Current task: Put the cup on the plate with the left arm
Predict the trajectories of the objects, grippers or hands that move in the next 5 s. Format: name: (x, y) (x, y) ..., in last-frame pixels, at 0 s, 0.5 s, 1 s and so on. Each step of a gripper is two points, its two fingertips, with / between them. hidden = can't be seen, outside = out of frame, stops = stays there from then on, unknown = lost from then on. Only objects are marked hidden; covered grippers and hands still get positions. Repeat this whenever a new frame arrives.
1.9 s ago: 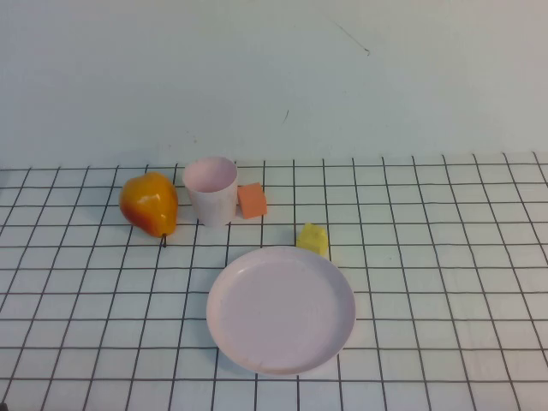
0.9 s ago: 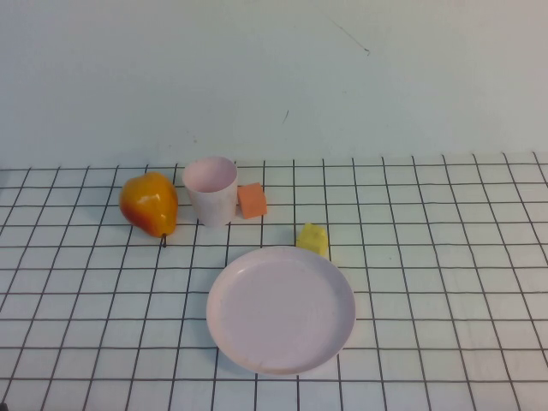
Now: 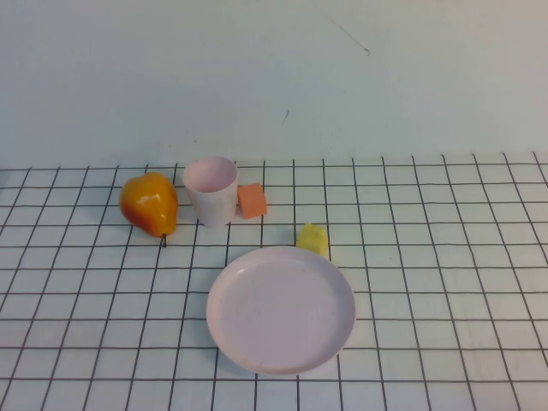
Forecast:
pink cup: (211, 191) (211, 191) (211, 191) (211, 191) (211, 191) (211, 191) (226, 170) (241, 149) (262, 223) (278, 280) (280, 280)
robot's left gripper: outside outside outside (83, 101)/(85, 101) (156, 120)/(187, 126) (189, 163)/(216, 175) (194, 182)/(195, 183) (211, 147)/(212, 147) (267, 203)/(268, 203) (264, 256)/(264, 257) (258, 267)/(259, 268)

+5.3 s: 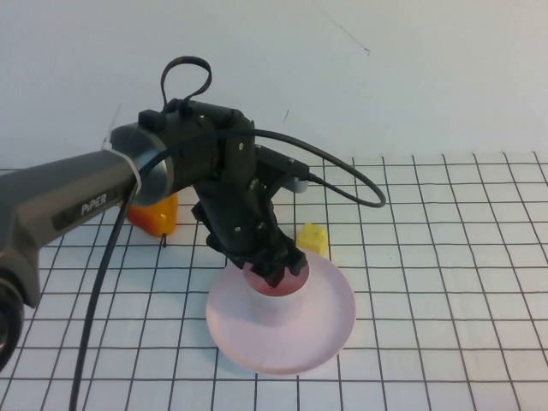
robot's left gripper: (247, 264)/(273, 278) (223, 120)/(229, 122) (3, 12)/(4, 12) (47, 260)/(47, 260) (17, 267)/(17, 267) outside outside outside outside stops

